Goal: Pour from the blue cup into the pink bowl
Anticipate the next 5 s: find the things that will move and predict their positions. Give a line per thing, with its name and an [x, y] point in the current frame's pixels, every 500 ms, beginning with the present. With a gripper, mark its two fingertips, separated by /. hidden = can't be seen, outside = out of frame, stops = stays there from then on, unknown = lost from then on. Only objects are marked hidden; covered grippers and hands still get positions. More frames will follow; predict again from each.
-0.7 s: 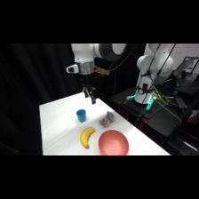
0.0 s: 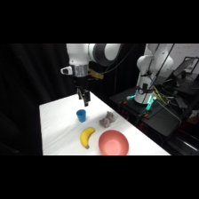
blue cup: [81, 116] [81, 116] [81, 116] [81, 116] [82, 116] [83, 113] [87, 109] [97, 114] [112, 125] [124, 128] [130, 126]
gripper: [80, 99]/[86, 106] [78, 104]/[82, 112] [80, 109]/[83, 116] [83, 114]/[85, 121] [83, 118]/[84, 120] [82, 116]/[82, 116] [87, 105]/[87, 105] [100, 113]/[101, 114] [116, 124]/[117, 124] [129, 124]/[130, 123] [131, 118]/[132, 118]

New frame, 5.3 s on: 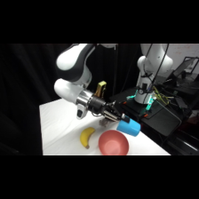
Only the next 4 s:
blue cup: [129, 127] [122, 129] [108, 124] [83, 112] [70, 105] [74, 110] [76, 113] [77, 115] [77, 115]
gripper: [129, 121]/[129, 121] [123, 125]/[124, 125] [111, 121]/[111, 121] [84, 110]/[85, 111] [71, 106]/[71, 106] [74, 112]/[74, 112] [75, 114]/[75, 115] [77, 114]/[77, 117] [76, 110]/[75, 117]

